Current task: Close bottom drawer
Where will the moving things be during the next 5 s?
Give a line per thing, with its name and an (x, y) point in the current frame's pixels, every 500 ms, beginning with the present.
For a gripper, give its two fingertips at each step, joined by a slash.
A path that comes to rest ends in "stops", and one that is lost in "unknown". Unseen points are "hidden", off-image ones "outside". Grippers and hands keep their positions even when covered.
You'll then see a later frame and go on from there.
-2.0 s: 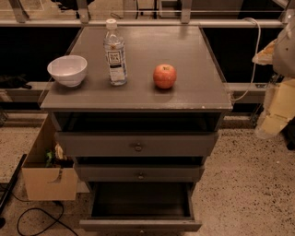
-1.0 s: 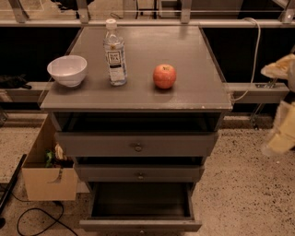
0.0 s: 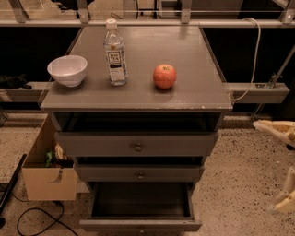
robot gripper: (254, 124)/(268, 210) (247, 140)/(258, 202) (241, 156)/(248, 195) (235, 169)/(240, 188) (232, 173)/(234, 182) (227, 176)/(227, 180) (220, 180)/(220, 184) (205, 192)/(205, 195) (203, 192)/(203, 196) (199, 194)/(199, 198) (190, 200)/(190, 203)

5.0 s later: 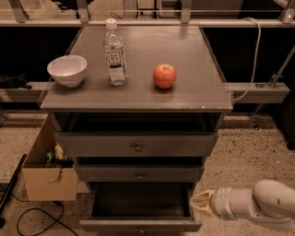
robot gripper: (190, 200)/(190, 203) (189, 207)/(189, 210) (187, 214)/(187, 217) (179, 224)/(179, 227) (171, 234)/(171, 234) (169, 234)/(169, 234) (167, 234)/(167, 234) (168, 232)/(168, 234) stops

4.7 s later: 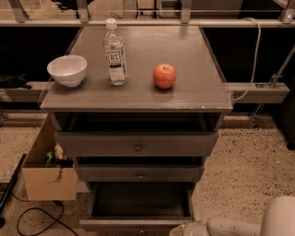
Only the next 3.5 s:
gray wooden drawer: (141, 206) (141, 206) (141, 203) (141, 197) (141, 189) (141, 185) (141, 182) (141, 181)
robot gripper: (170, 232)/(170, 234) (170, 232)/(170, 234) (171, 226)/(172, 234) (170, 216)/(170, 231) (160, 205)/(157, 214) (158, 198)/(157, 200) (158, 193)/(155, 204) (159, 191)/(153, 209)

